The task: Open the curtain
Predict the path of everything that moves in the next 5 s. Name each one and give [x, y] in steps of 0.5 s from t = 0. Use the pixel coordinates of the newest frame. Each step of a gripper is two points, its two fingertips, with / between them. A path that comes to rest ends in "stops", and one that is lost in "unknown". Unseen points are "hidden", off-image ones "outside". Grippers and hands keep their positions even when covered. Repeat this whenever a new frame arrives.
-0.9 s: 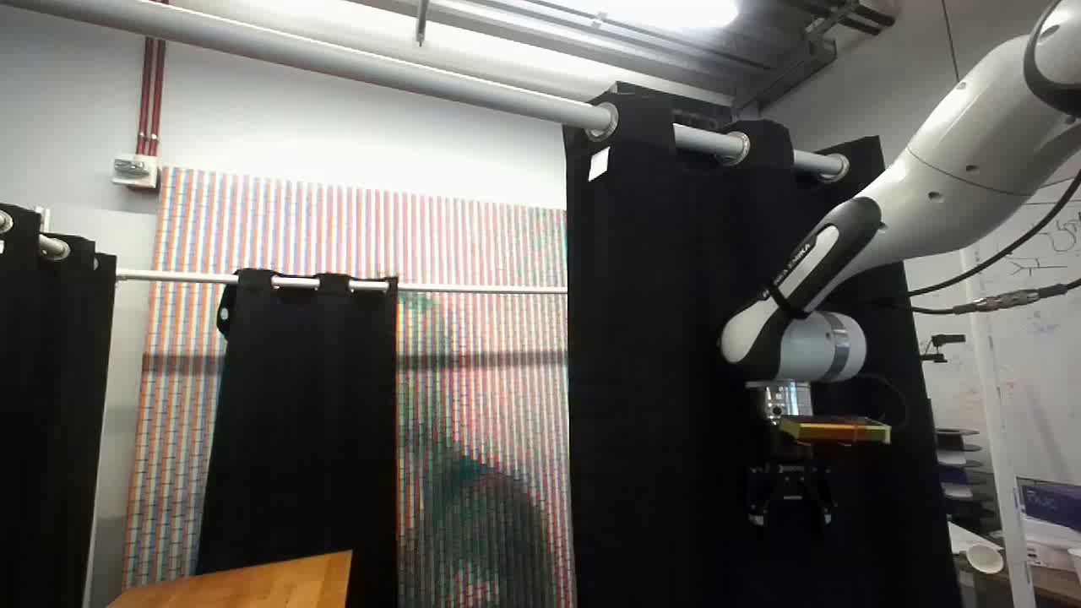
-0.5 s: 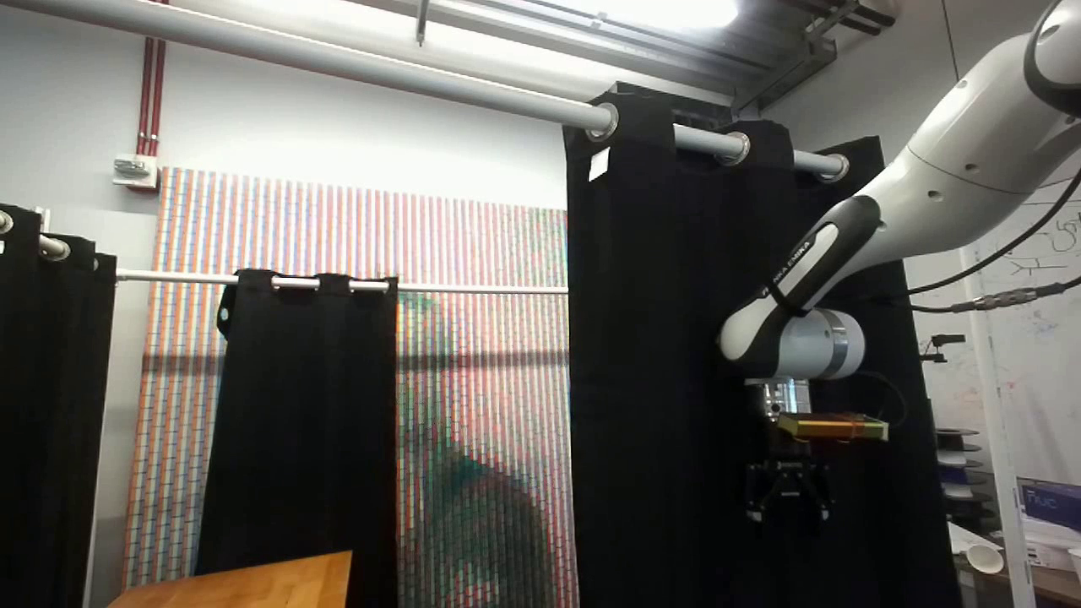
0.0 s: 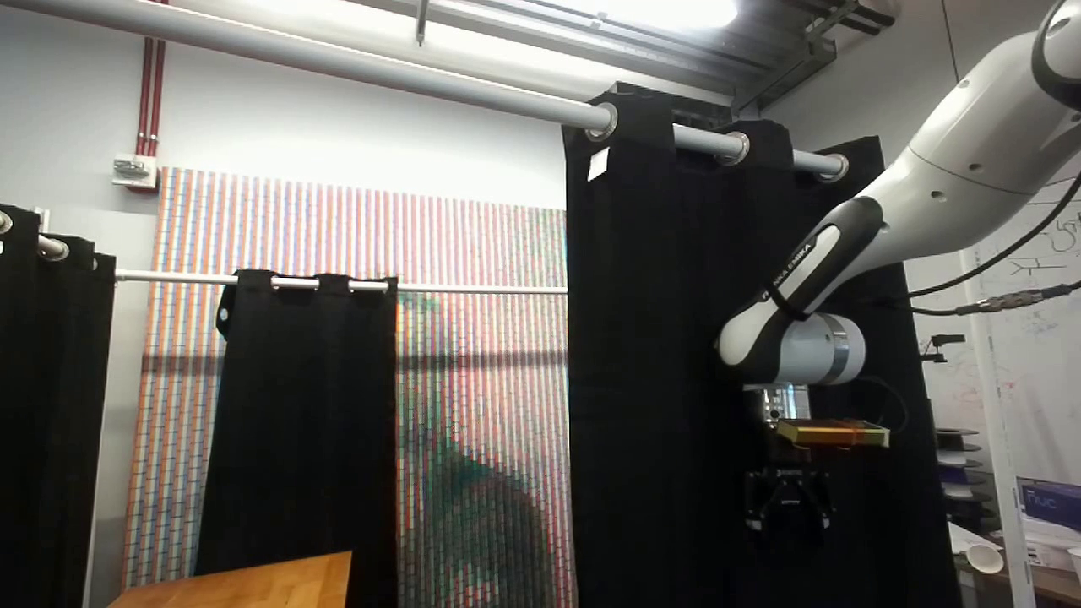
black curtain with white tag: [752, 368] [752, 368] [752, 368] [752, 368] [753, 368] [760, 368] [777, 368] [814, 370] [851, 371] [876, 363] [898, 356]
gripper: [818, 545]/[767, 549] [762, 546]/[707, 561] [679, 508]/[626, 544] [627, 461]/[591, 513] [599, 476]/[585, 529] [631, 461]/[632, 499] [658, 434]/[650, 461] [715, 415]/[694, 433] [783, 420]/[748, 430] [833, 461]/[786, 458] [862, 471]/[818, 459]

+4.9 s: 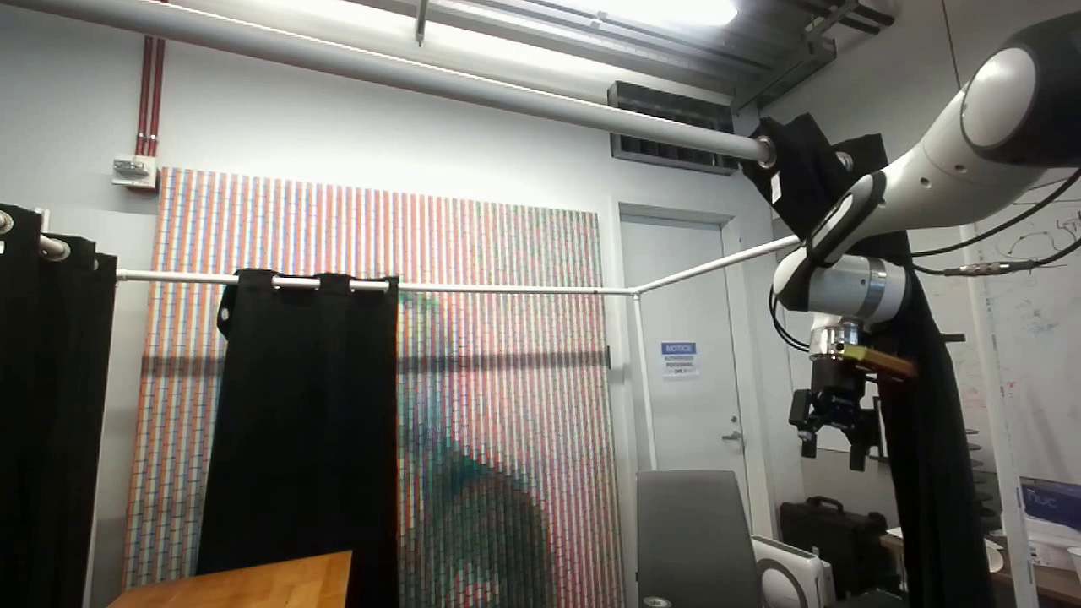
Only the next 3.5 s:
black curtain with white tag: [897, 356] [906, 356] [897, 358] [860, 368] [843, 375] stops
gripper: [859, 470]/[815, 459] [876, 471]/[836, 452] [869, 478]/[827, 466] [823, 497]/[781, 501] [818, 510]/[783, 522] [831, 498]/[809, 516] stops

